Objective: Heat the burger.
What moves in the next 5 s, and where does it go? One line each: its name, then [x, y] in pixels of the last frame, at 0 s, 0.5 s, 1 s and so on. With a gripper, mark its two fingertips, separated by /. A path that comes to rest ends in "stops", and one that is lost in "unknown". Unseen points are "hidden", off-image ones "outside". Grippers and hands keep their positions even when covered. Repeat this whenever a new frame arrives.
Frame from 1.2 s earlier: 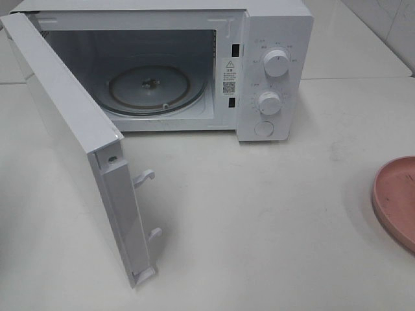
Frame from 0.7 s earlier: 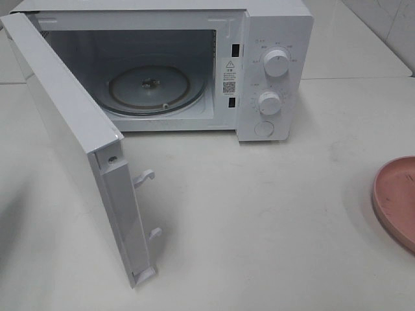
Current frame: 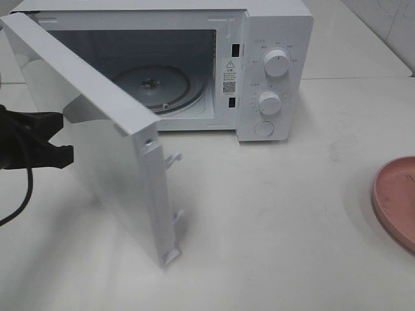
white microwave door: [90, 130] [129, 100] [132, 89] [135, 81] stops
black robot gripper: [72, 155]/[62, 121] [153, 132]/[129, 100] [198, 113]/[171, 88] [236, 104]/[206, 83] [239, 94]/[209, 74] [220, 125]/[208, 104] [161, 163]/[159, 129] [93, 200]/[97, 150] outside outside outside

